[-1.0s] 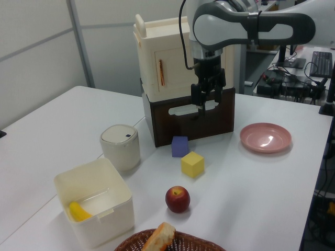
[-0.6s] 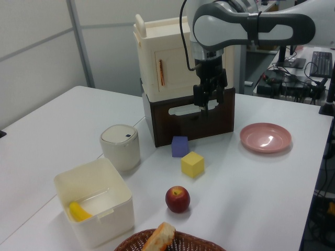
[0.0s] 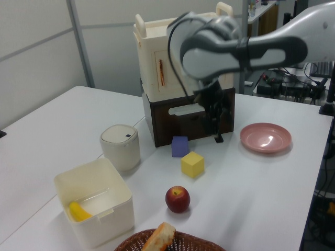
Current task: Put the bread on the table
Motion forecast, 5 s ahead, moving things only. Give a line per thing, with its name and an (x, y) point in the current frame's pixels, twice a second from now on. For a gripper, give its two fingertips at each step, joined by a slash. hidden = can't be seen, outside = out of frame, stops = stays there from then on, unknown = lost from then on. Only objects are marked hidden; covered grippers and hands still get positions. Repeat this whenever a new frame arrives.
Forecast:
bread roll: (158, 241) (158, 241) (158, 241) (158, 241) (158, 241) (158, 241) (158, 241) (158, 241) (158, 241) (151, 240) (165, 205)
gripper: (230, 124)/(220, 141) (230, 112)/(219, 129) (228, 110)/(217, 127) (222, 107)/(210, 121) (215, 127)/(203, 141) (192, 162)/(180, 178) (179, 192)/(172, 213) (178, 220)/(173, 245) (170, 227)/(166, 245) (163, 231)/(161, 241) (176, 194)/(173, 202)

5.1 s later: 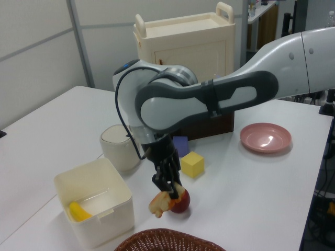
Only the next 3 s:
bread roll: (166, 200) (174, 187) (182, 170) (199, 171) (223, 197) stops
gripper: (178, 191)/(175, 199) (185, 179)/(181, 187) (194, 163)/(189, 170) (203, 149)/(193, 161) (205, 135)/(193, 150) (220, 107)/(207, 121) (222, 104)/(209, 118)

